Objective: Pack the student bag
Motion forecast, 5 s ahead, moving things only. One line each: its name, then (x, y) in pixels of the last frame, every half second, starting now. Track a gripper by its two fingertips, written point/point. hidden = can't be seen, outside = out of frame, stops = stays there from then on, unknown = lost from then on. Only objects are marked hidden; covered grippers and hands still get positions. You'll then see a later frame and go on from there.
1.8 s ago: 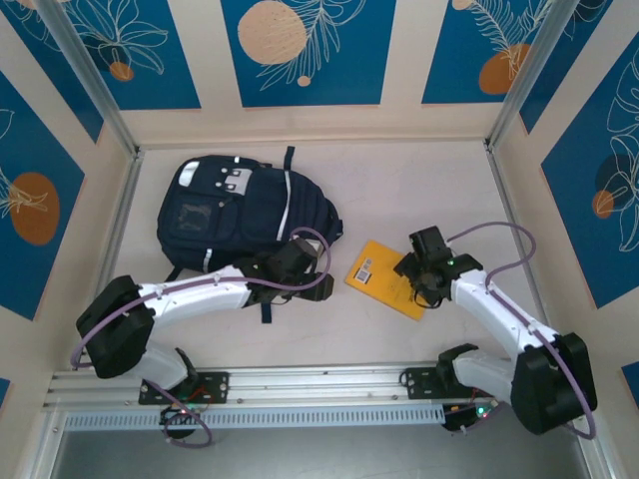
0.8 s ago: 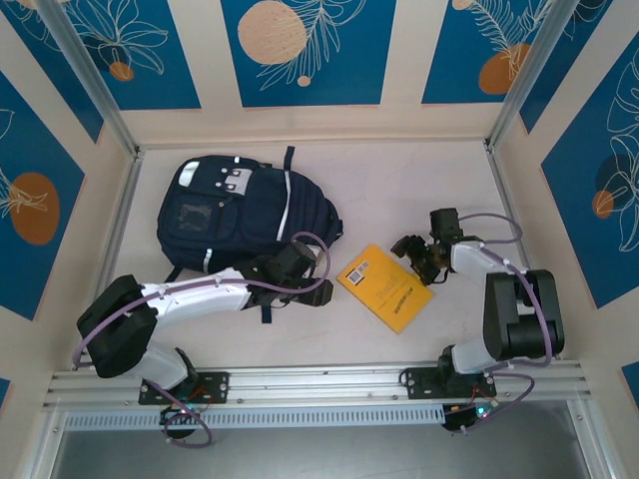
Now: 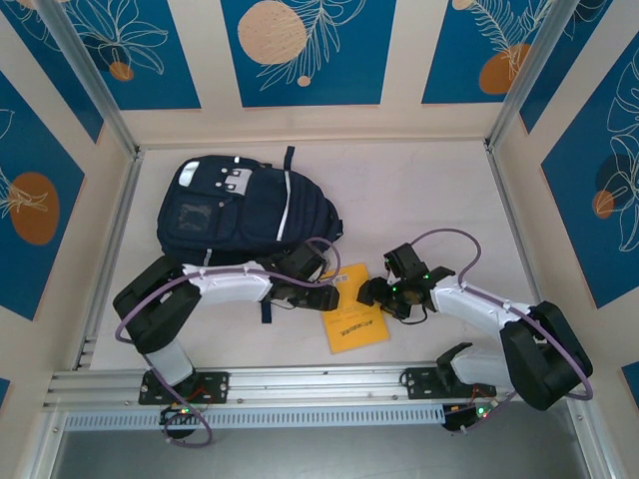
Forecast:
yellow book: (351, 308) (351, 307) (351, 306) (351, 304) (351, 303) (349, 295) (345, 281) (343, 273) (319, 251) (296, 229) (289, 220)
robot's left gripper: (316, 300)/(334, 302) (319, 301)/(334, 302) (319, 302)/(334, 303) (322, 301)/(337, 302) (322, 301)/(337, 302) (310, 293)/(328, 292) (318, 285)/(333, 276) (332, 264)/(334, 263) (312, 254)/(313, 252) (279, 227)/(279, 224) (277, 222)/(277, 219)
robot's right gripper: (362, 299)/(381, 308) (361, 303)/(375, 307) (357, 295)/(366, 298) (345, 288)/(358, 294) (353, 290)/(361, 295) (362, 286)/(365, 288) (362, 271)/(363, 274) (365, 259)/(368, 268) (374, 253)/(387, 269) (340, 248)/(344, 266) (314, 238)/(317, 255)

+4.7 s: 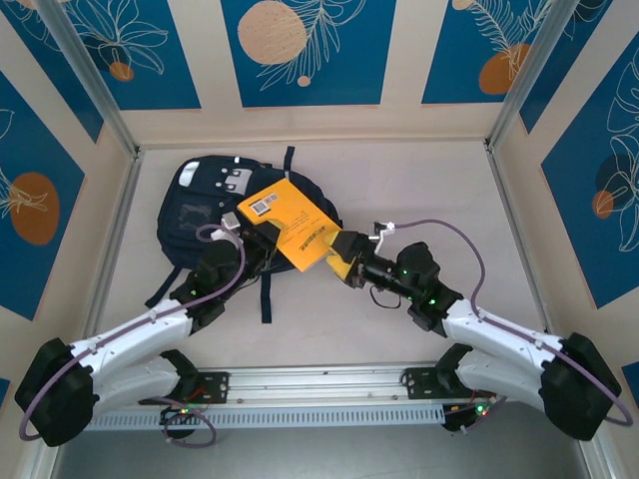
yellow book: (292, 224) (288, 218) (285, 213) (289, 215) (292, 218) (347, 231) (375, 274) (370, 278) (369, 279) (379, 276) (382, 265)
navy blue backpack: (246, 215) (246, 215) (246, 215) (246, 215) (246, 215) (246, 215) (246, 215) (246, 215) (245, 215) (253, 218) (271, 227)
robot's left gripper: (280, 227)/(280, 224) (277, 221)/(278, 218) (272, 218)/(272, 215) (277, 218)/(277, 215) (280, 223)/(280, 220) (280, 238)/(295, 223) (280, 213)/(310, 211) (275, 200)/(305, 204) (285, 205)/(301, 209) (294, 201)/(294, 201) (282, 185)/(283, 185)
robot's right gripper: (325, 239)/(328, 256) (314, 232)/(317, 249) (314, 221)/(317, 238) (320, 231)/(324, 249) (318, 218)/(320, 226) (365, 237)/(367, 239) (391, 280)/(394, 283) (388, 284)/(391, 286) (386, 284)/(389, 287) (393, 282)/(396, 284) (405, 259)/(408, 260)

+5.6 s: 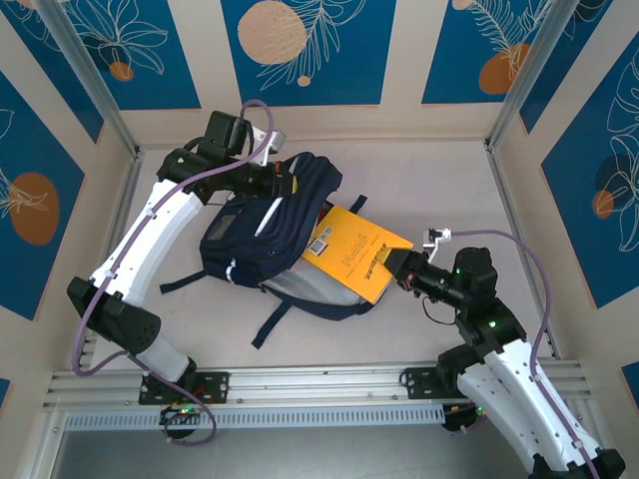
yellow book: (355, 253) (333, 251) hidden hidden hidden hidden hidden hidden hidden hidden hidden
robot's left gripper: (294, 186)/(294, 186) (299, 187)/(299, 187) (303, 181)/(303, 181) (303, 181)/(303, 181) (295, 185)/(295, 185) (335, 203)/(335, 203) (326, 207)/(342, 202) (256, 241)/(279, 232) (228, 262)/(253, 251) (227, 266)/(253, 255) (226, 269)/(250, 256)
robot's right gripper: (378, 255)/(379, 257) (332, 243)/(334, 245) (265, 220)/(270, 224) (277, 215)/(296, 227) (338, 235)/(355, 241) (368, 267)/(387, 272) (371, 270)/(390, 272) (354, 290)/(359, 290) (362, 290)/(362, 290) (350, 257)/(356, 257) (311, 298)/(321, 294)

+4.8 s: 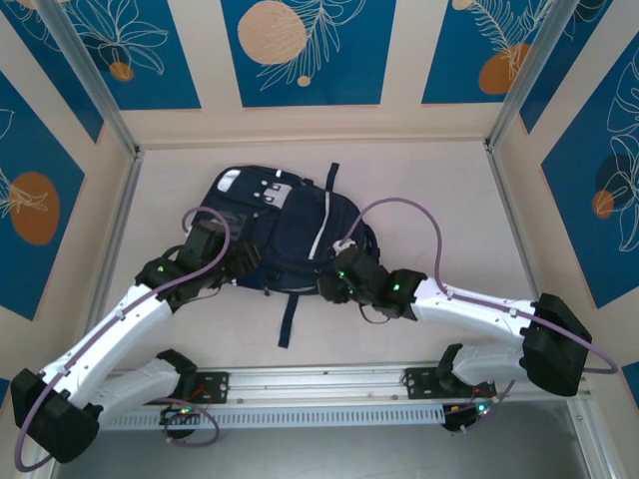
robot's left gripper: (226, 267)/(251, 255) (221, 273)/(245, 259) (220, 273)/(243, 260) (223, 273)/(246, 261) (223, 272)/(246, 260) (225, 271)/(248, 258) (235, 284)/(260, 268) stops
robot's right gripper: (325, 281)/(337, 277) (303, 307)/(313, 304) (336, 262)/(345, 262) (309, 294)/(319, 286) (293, 283)/(302, 274) (296, 275)/(296, 274) (294, 283)/(296, 282) (297, 292)/(306, 280) (290, 281)/(299, 271) (294, 270)/(295, 269) (305, 272)/(306, 271)

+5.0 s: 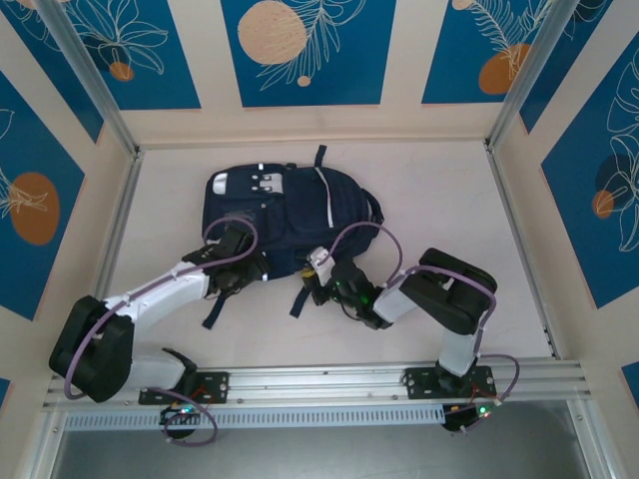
navy blue backpack: (289, 222) (289, 221) (299, 216) (312, 218) (318, 221) (318, 222) (318, 222) (318, 222) (311, 222) (301, 222) (297, 222)
robot's left gripper: (237, 282)/(260, 266) (236, 281)/(256, 268) (233, 274)/(255, 262) (244, 248)/(269, 234) (278, 276)/(299, 261) (289, 288)/(309, 274) (301, 280)/(311, 274) (301, 276)/(302, 276) (291, 272)/(292, 272) (248, 260)/(261, 252) (253, 293)/(272, 278)
robot's right gripper: (305, 272)/(306, 271) (334, 267)/(335, 266) (342, 271)/(343, 270) (324, 293)/(325, 292) (314, 299)/(316, 298) (316, 297)/(317, 297) (319, 298)/(320, 298) (330, 298)/(332, 297) (343, 296)/(345, 296) (310, 303)/(312, 303) (296, 302)/(297, 301)

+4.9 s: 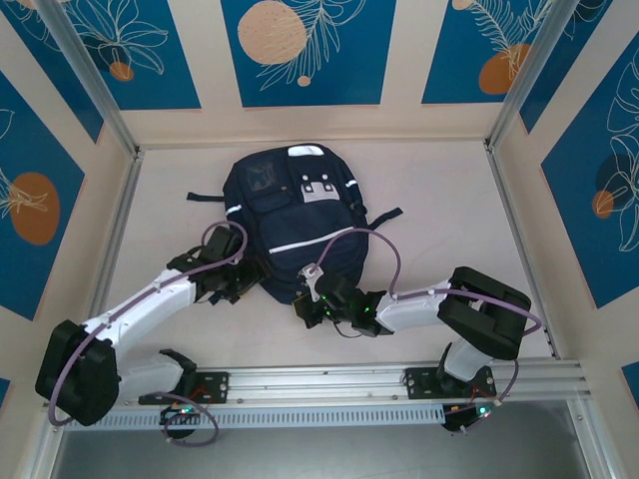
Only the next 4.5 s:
navy blue backpack: (297, 222) (297, 222) (297, 222) (295, 221) (290, 218) (290, 218) (290, 218) (290, 218) (290, 218) (285, 214)
robot's left gripper: (248, 289)/(266, 274) (271, 293)/(281, 285) (274, 287)/(276, 286) (257, 278)/(260, 276) (233, 273)/(249, 258) (250, 298)/(267, 281) (259, 289)/(266, 283) (263, 288)/(269, 283) (262, 287)/(268, 282) (233, 267)/(246, 257)
robot's right gripper: (296, 302)/(297, 301) (297, 302)/(299, 301) (310, 299)/(312, 299) (319, 299)/(320, 298) (279, 293)/(280, 292) (277, 294)/(278, 293) (281, 296)/(282, 296) (299, 297)/(300, 296) (312, 294)/(313, 293) (288, 295)/(289, 294)

